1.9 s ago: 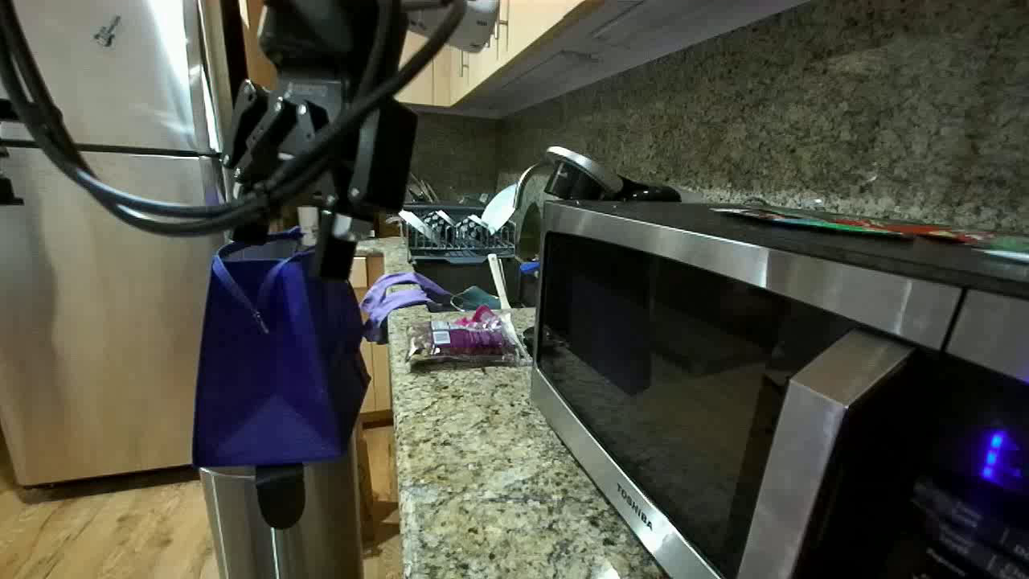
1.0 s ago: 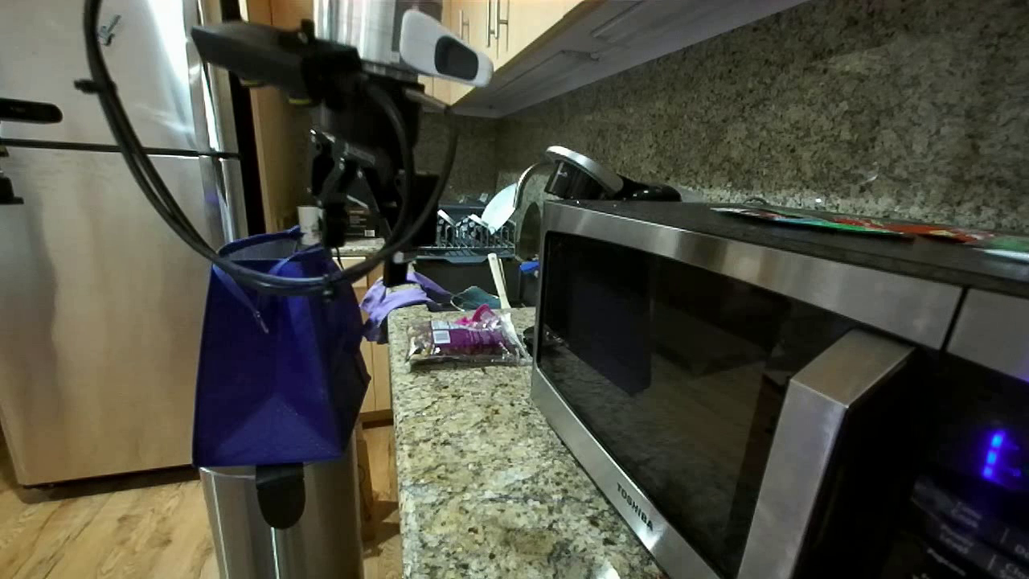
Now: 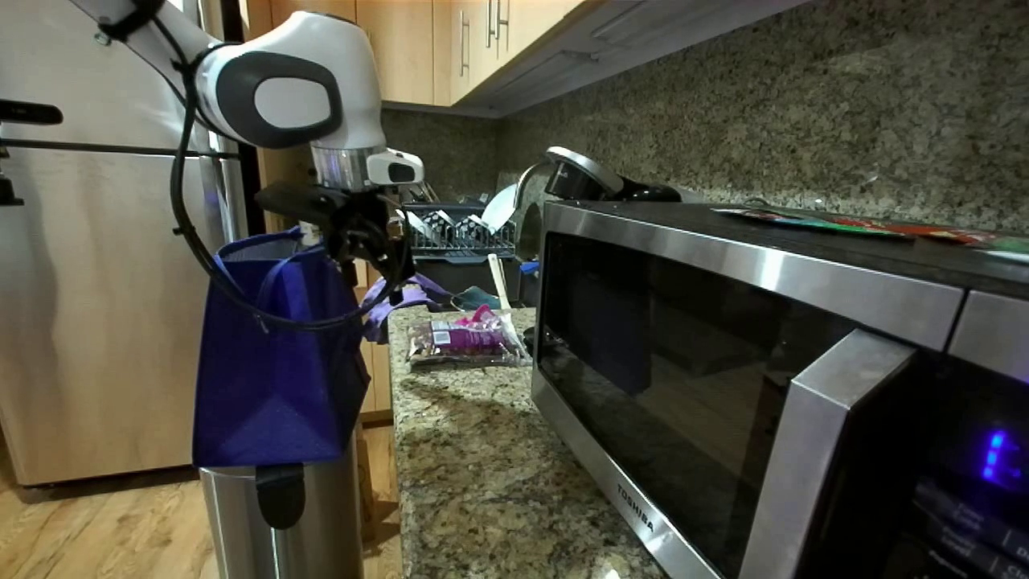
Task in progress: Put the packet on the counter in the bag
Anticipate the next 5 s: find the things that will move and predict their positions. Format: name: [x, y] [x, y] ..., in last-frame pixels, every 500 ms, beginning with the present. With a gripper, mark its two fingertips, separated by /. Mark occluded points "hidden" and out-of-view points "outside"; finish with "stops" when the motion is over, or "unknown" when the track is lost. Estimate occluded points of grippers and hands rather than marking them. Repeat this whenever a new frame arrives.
clear and purple food packet: [466, 341] [466, 341] [466, 341] [466, 341] [466, 341] [466, 341] [467, 342] [469, 344] [466, 339] [462, 333] [421, 293]
gripper: [395, 303]/[354, 289] [396, 301]/[359, 287] [376, 276]/[354, 266] [419, 275]/[405, 264] [436, 304]/[424, 295] [446, 333]/[434, 321] [443, 341]/[434, 325] [457, 349]/[447, 331] [452, 356]/[437, 340] [447, 345]/[439, 338] [414, 297]/[411, 296]

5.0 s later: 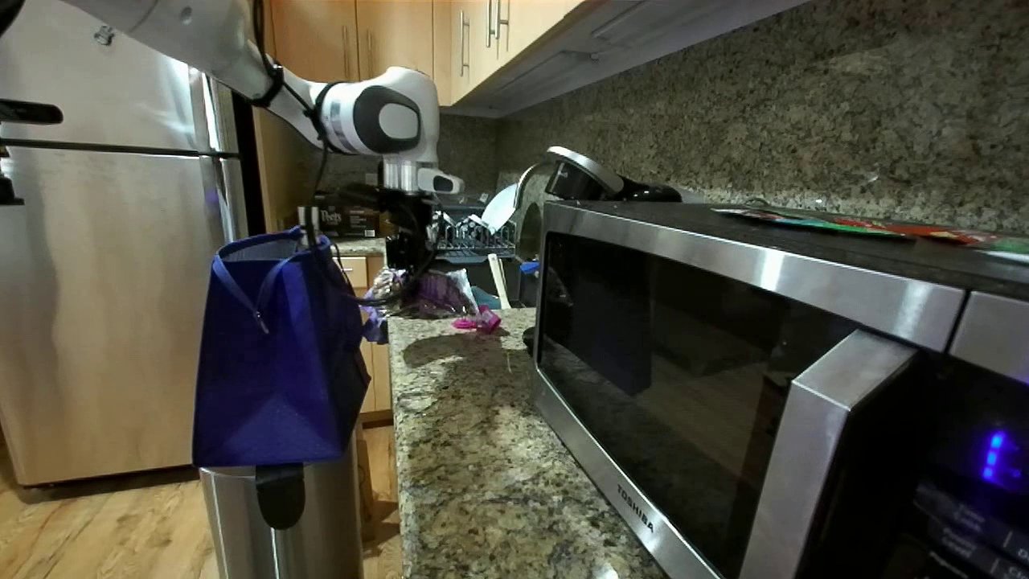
clear and purple food packet: [421, 293] [398, 226] [329, 203] [277, 214] [259, 224] [250, 233] [241, 241] [241, 243] [249, 235] [267, 228] [292, 247]
gripper: [414, 297]/[411, 296] [397, 231]/[395, 231] [318, 199]/[315, 199] [268, 210]/[264, 210] [249, 231]/[244, 231] [238, 242]/[233, 242] [240, 245]/[235, 245] [240, 246]/[235, 246] [248, 234]/[244, 234] [263, 222]/[259, 222] [295, 250]/[291, 250]

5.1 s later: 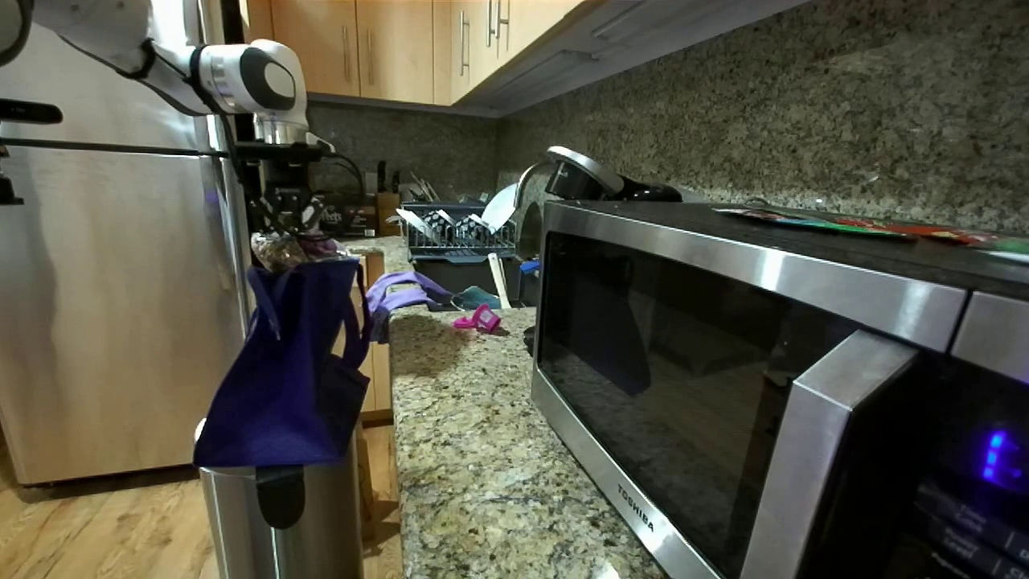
clear and purple food packet: [296, 251] [291, 252] [217, 238] [199, 225] [191, 212] [208, 184] [219, 188] [288, 171] [309, 177] [314, 199] [320, 222]
gripper: [298, 253]/[294, 253] [293, 254]/[289, 254] [216, 239]/[211, 238] [188, 235]/[183, 234] [188, 213]/[183, 212] [206, 181]/[202, 180] [216, 183]/[212, 182] [282, 167]/[278, 167] [303, 173]/[300, 172] [302, 172]/[299, 172] [314, 223]/[311, 223]

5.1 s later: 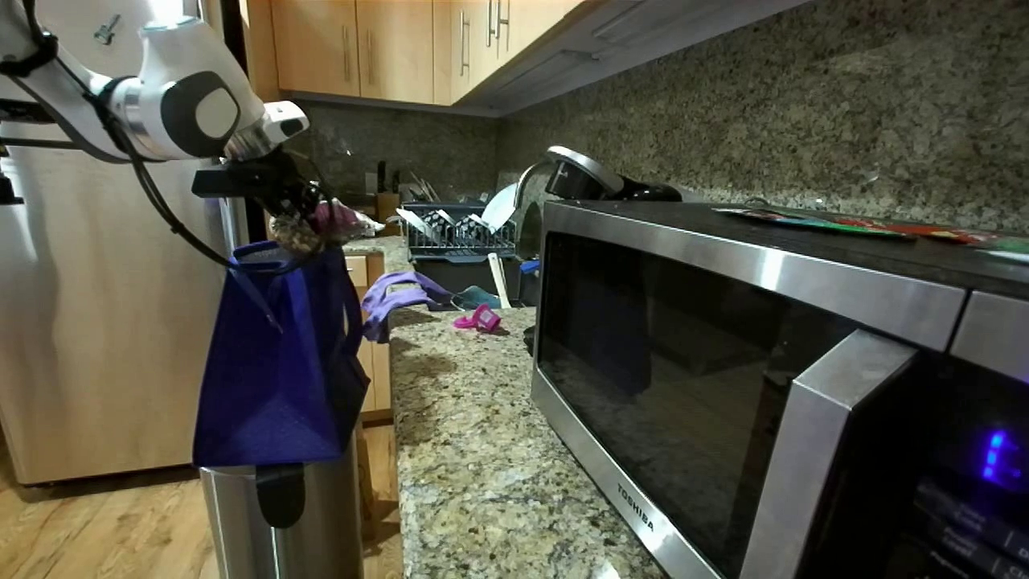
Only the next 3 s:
clear and purple food packet: [318, 225] [308, 236] [289, 257] hidden hidden hidden hidden
blue tote bag: [281, 357] [283, 360] [286, 366] [299, 376] stops
gripper: [314, 227]/[310, 227] [299, 233]/[296, 233] [285, 243]/[274, 242] [305, 239]/[273, 238] [303, 231]/[261, 229] [261, 179]/[215, 185] [223, 118]/[178, 132]

